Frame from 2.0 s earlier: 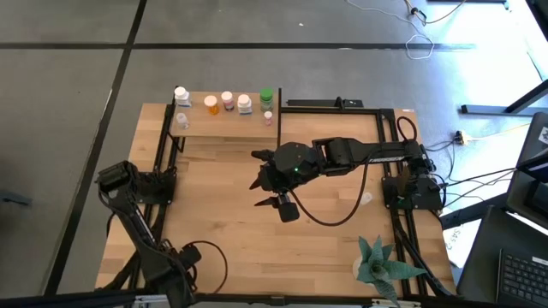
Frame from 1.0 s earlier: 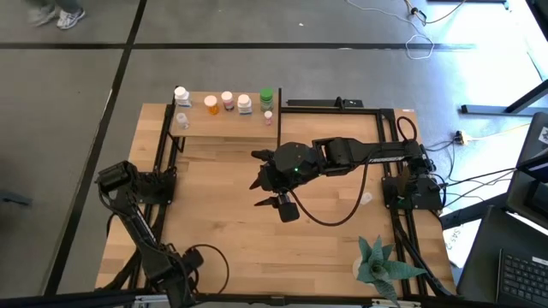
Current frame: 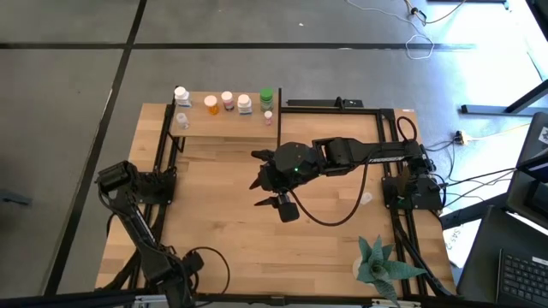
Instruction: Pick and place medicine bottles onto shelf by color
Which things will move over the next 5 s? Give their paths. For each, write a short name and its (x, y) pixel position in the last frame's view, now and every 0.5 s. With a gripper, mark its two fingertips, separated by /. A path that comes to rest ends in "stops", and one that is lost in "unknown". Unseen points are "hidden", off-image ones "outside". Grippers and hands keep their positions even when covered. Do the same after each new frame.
robot's left gripper: (180, 276)/(183, 283) (178, 273)/(181, 279) (171, 228)/(174, 234) (179, 191)/(182, 196) (196, 150)/(199, 155) (201, 122)/(205, 127) (205, 118)/(208, 123) (208, 118)/(211, 123) stops
robot's right gripper: (255, 205)/(251, 189) (254, 205)/(249, 189) (254, 197)/(251, 180) (252, 189)/(251, 173) (250, 175)/(253, 160) (251, 181)/(252, 166) (254, 182)/(256, 167) (254, 181)/(256, 165) (255, 165)/(259, 150) stops

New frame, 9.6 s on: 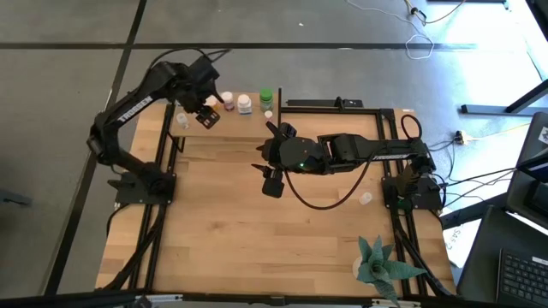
robot's left gripper: (199, 108)/(207, 116) (200, 117)/(206, 128) (208, 140)/(211, 153) (206, 143)/(209, 157) (205, 140)/(208, 154) (203, 128)/(209, 142) (202, 125)/(209, 138) (201, 120)/(209, 133) stops
robot's right gripper: (252, 165)/(257, 150) (252, 165)/(257, 150) (252, 165)/(257, 149) (246, 164)/(251, 149) (287, 175)/(295, 163) (317, 188)/(321, 175) (348, 185)/(358, 177) (362, 195)/(373, 189) (365, 201)/(376, 195) stops

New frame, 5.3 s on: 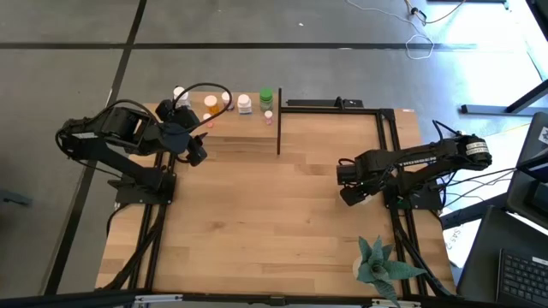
translucent white bottle: (365, 198) (364, 199) (363, 200) (362, 201) (362, 202) hidden hidden hidden hidden hidden (286, 161)
robot's left gripper: (201, 120)/(209, 133) (201, 120)/(209, 133) (201, 120)/(208, 134) (204, 131)/(209, 145) (205, 134)/(209, 148) (205, 134)/(209, 148) (205, 134)/(209, 148) (205, 134)/(209, 148) (205, 135)/(209, 149) (205, 144)/(209, 159) (205, 144)/(209, 158)
robot's right gripper: (361, 199)/(372, 194) (361, 199)/(371, 194) (354, 198)/(365, 194) (355, 198)/(365, 193) (358, 202)/(365, 194) (361, 204)/(366, 194) (366, 206)/(371, 196) (363, 205)/(367, 195) (356, 205)/(360, 198) (327, 192)/(331, 185) (289, 168)/(292, 159)

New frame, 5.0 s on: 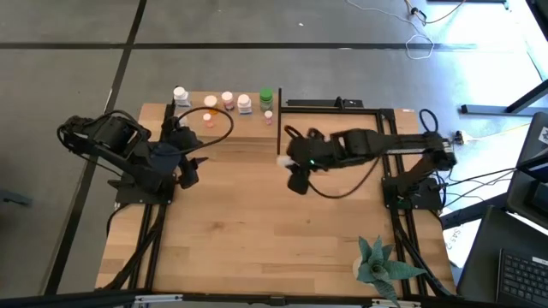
translucent white bottle: (286, 161) (274, 151) (262, 141) (253, 133) (253, 133) (253, 133) (253, 133) (253, 133) (251, 133) (237, 124) (220, 117)
robot's left gripper: (205, 144)/(209, 158) (205, 139)/(209, 154) (217, 135)/(220, 151) (243, 128)/(244, 143) (251, 126)/(252, 141) (253, 123)/(253, 138) (253, 123)/(253, 138) (252, 126)/(253, 136) (252, 127)/(252, 136) (243, 119)/(245, 128) (221, 115)/(224, 123)
robot's right gripper: (289, 168)/(292, 159) (264, 148)/(268, 139) (255, 139)/(258, 129) (253, 138)/(256, 128) (254, 138)/(256, 128) (253, 138)/(255, 128) (253, 138)/(255, 128) (253, 138)/(255, 128) (252, 141)/(255, 129) (256, 139)/(259, 124) (259, 138)/(262, 123)

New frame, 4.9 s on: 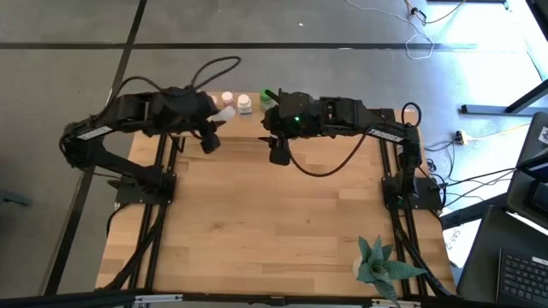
translucent white bottle: (223, 115) (210, 121) (216, 127) (220, 130) (224, 133) (227, 133) (229, 131) (231, 129) (230, 128) stops
robot's left gripper: (224, 112)/(227, 120) (209, 117)/(214, 124) (214, 124)/(221, 130) (222, 136)/(228, 140) (225, 136)/(231, 139) (229, 128)/(235, 132) (231, 128)/(237, 131) (230, 127)/(236, 131) (227, 124)/(233, 128) stops

